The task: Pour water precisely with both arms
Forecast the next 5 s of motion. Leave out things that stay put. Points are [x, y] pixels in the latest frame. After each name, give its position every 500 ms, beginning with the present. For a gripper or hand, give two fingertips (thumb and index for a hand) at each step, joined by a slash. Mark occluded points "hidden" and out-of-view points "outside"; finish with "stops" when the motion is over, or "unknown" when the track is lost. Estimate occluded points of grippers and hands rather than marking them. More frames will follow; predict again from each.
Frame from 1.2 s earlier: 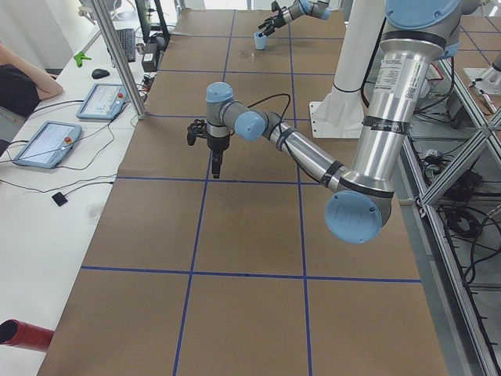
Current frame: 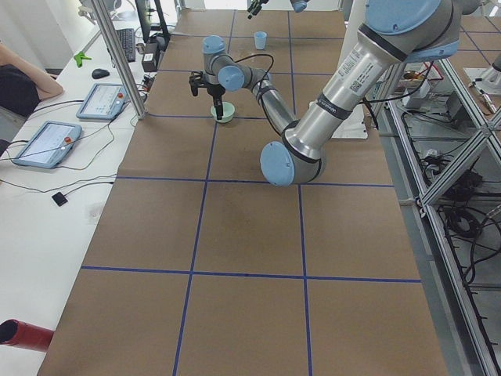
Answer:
light green bowl: [222, 112] [222, 112] [222, 112] [222, 112] [219, 107] [215, 106] [214, 144] [213, 179] [216, 199] [221, 211] [227, 217]
robot's left gripper: [219, 120]/[217, 106] [219, 120]/[216, 106] [226, 123]/[223, 110] [226, 125]/[224, 114] [225, 123]/[224, 120] [218, 113]/[218, 113] [213, 142]/[213, 142] [213, 194]/[213, 193] [218, 217]/[218, 216] [214, 220]/[214, 219] [226, 228]/[226, 228]
robot's right gripper: [248, 18]/[248, 12] [242, 11]/[241, 5] [239, 6]/[238, 1] [242, 8]/[240, 2] [242, 8]/[241, 2] [243, 8]/[241, 3] [246, 10]/[244, 4] [250, 10]/[248, 4] stops

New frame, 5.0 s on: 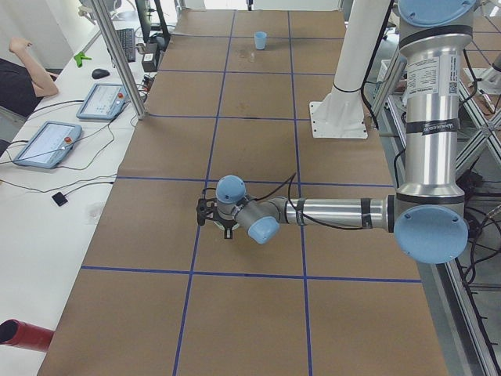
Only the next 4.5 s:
light green bowl: [227, 218] [238, 233] [245, 243] stops
person's hand: [27, 45]/[32, 43] [12, 44]/[13, 40] [2, 44]/[2, 38] outside outside outside outside outside outside [83, 55]/[89, 53]
robot's left gripper: [228, 230]/[228, 229] [244, 247]/[244, 246] [246, 258]/[246, 257] [242, 269]/[244, 253] [238, 258]/[241, 234] [217, 236]/[224, 213] [202, 256]/[209, 230] [203, 263]/[207, 236] [205, 268]/[210, 240] [209, 262]/[213, 235]

